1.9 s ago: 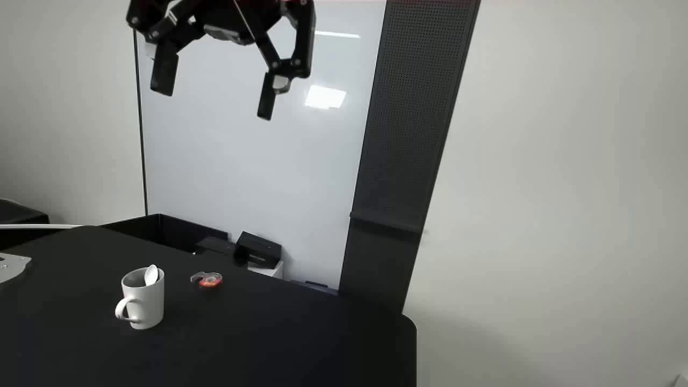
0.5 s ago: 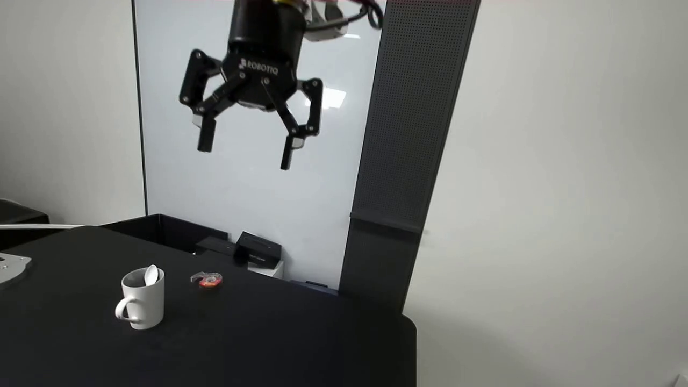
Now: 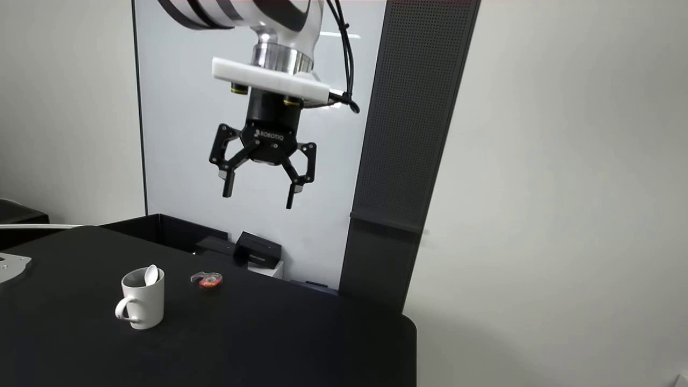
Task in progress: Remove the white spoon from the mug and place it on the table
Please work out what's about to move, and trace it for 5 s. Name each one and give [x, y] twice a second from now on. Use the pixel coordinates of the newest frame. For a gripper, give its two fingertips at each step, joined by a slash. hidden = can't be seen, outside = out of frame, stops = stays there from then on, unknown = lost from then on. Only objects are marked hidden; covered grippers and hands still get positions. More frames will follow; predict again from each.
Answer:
gripper: [287, 208]/[231, 198] [276, 213]/[229, 207] [258, 215]/[218, 214] [240, 216]/[208, 221] [203, 205]/[180, 213] [174, 208]/[158, 214] [174, 208]/[158, 215] [175, 216]/[161, 223] [169, 229]/[159, 237] [171, 232]/[163, 242] [170, 235]/[162, 246]

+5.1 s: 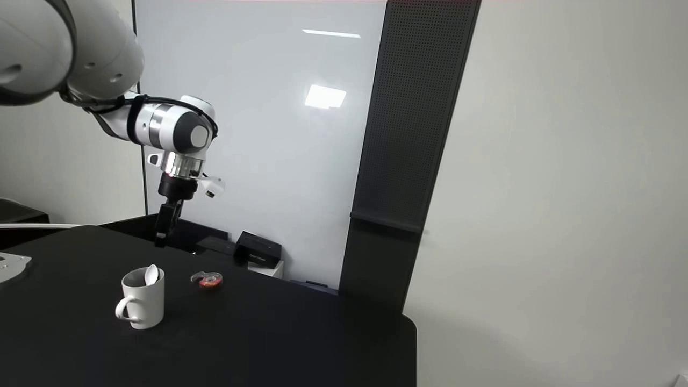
white plastic spoon: [147, 289] [147, 289] [147, 289] [147, 289] [147, 289] [149, 285] [152, 279] [155, 272] [161, 258] [171, 251] [191, 267]
gripper: [169, 236]/[160, 247] [162, 244]/[151, 256] [160, 252]/[147, 265] [161, 256]/[147, 268] [160, 262]/[149, 272] [158, 267]/[154, 271] [160, 263]/[159, 264] [166, 248]/[166, 248] [174, 232]/[173, 232] [184, 224]/[183, 225] [205, 239]/[205, 239]

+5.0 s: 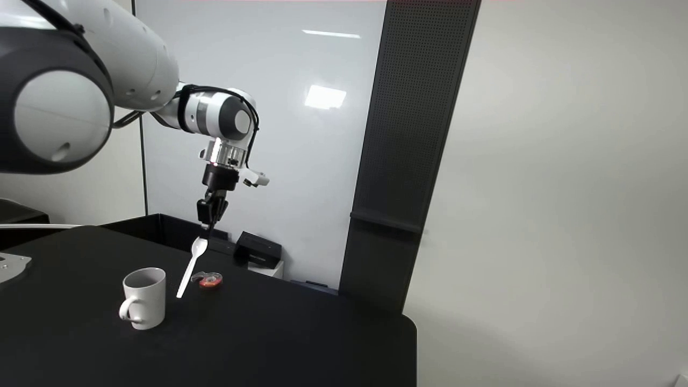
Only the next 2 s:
white plastic spoon: [191, 267] [210, 300] [215, 330] [214, 352] [222, 372]
gripper: [205, 239]/[205, 239] [227, 270]/[227, 271] [232, 300]/[232, 300] [230, 316]/[228, 317] [242, 283]/[234, 290]

